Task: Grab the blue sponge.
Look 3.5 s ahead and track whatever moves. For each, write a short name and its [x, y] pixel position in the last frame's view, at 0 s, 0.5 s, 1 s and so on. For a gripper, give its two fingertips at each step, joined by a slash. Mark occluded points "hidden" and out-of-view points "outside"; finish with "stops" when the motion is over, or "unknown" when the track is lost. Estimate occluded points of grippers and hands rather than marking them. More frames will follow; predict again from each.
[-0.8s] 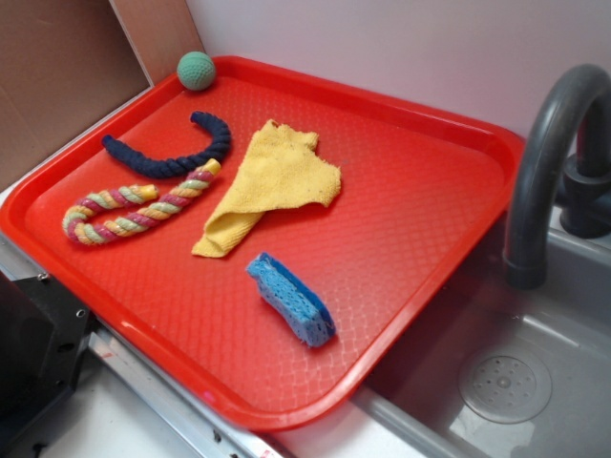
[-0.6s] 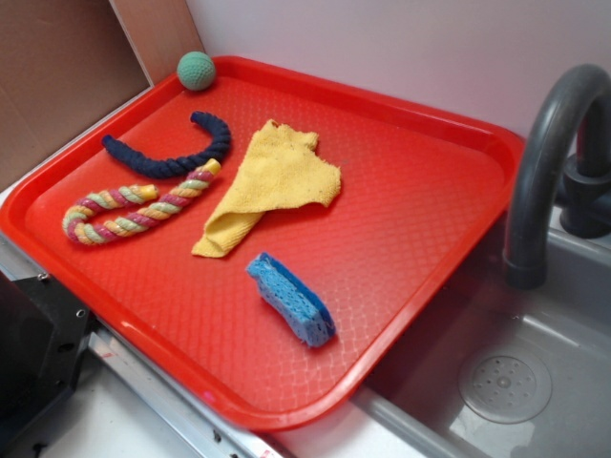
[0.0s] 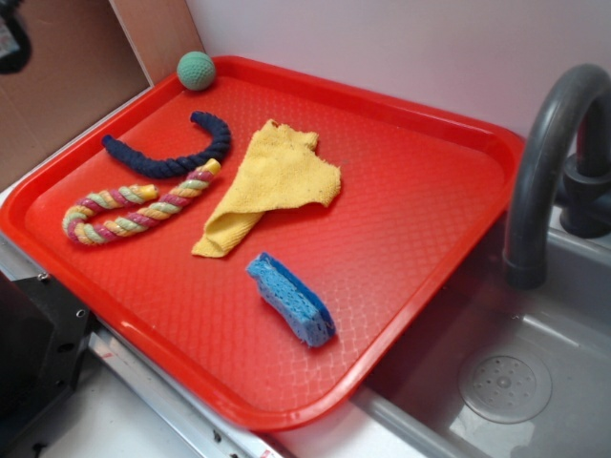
blue sponge: [291, 299] [291, 299] [291, 299] [291, 299] [291, 299] [296, 297] [284, 268] [216, 162]
robot's right gripper: [22, 13]/[31, 50] [153, 28]/[119, 99] [257, 109]/[192, 172] [307, 189]/[240, 245] [326, 273]/[264, 327] [328, 298]/[281, 340] [303, 288]/[277, 317] [224, 146]/[222, 178]

